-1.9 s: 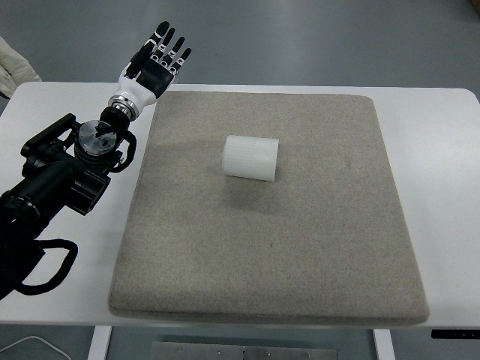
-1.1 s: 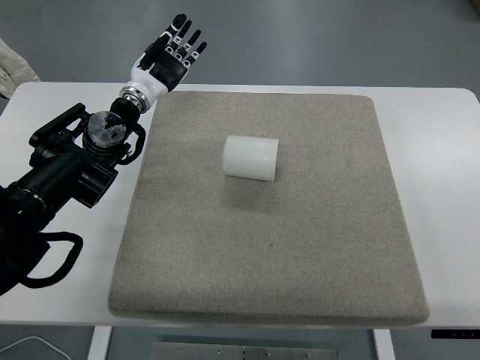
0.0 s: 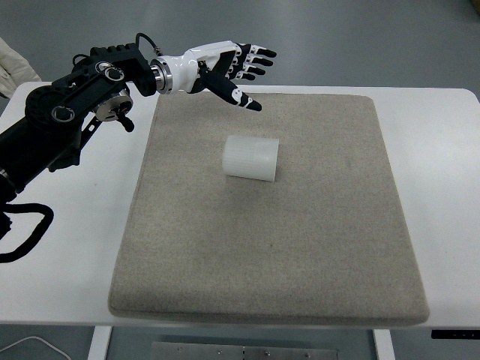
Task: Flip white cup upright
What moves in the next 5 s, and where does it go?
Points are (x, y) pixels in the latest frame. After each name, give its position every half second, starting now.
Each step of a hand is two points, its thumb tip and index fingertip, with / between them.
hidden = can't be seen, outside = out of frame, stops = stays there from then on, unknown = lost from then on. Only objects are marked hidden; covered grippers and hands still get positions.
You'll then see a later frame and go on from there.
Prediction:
white cup: (251, 157) (251, 157) (251, 157) (251, 158) (251, 160) (252, 156) (253, 152) (258, 114) (228, 88) (197, 79) (188, 86)
black and white robot hand: (260, 109)/(275, 55) (241, 151)/(275, 104) (240, 166)/(276, 123) (248, 176)/(284, 136) (250, 184)/(284, 149) (252, 180)/(285, 145) (254, 176)/(286, 141) (266, 137)/(288, 97) (234, 102)/(249, 58) (205, 89)/(209, 43) (198, 94)/(198, 49)

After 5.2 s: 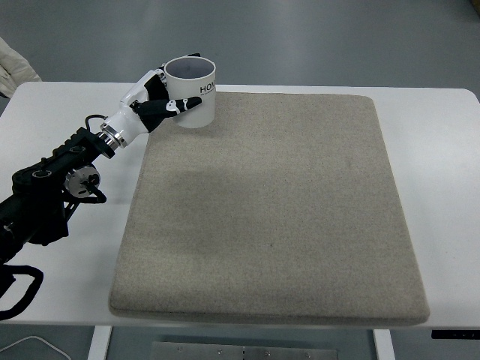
white cup: (191, 92) (206, 122) (203, 134) (198, 131) (194, 126) (195, 123) (199, 130) stops
black and white robot hand: (201, 100)/(199, 54) (213, 133)/(218, 88) (211, 145)/(216, 101) (207, 141)/(207, 98) (205, 137)/(202, 93) (203, 126)/(198, 79) (199, 114)/(192, 61) (192, 68)/(178, 14) (197, 36)/(167, 0) (170, 26)/(140, 3) (155, 48)/(163, 31)

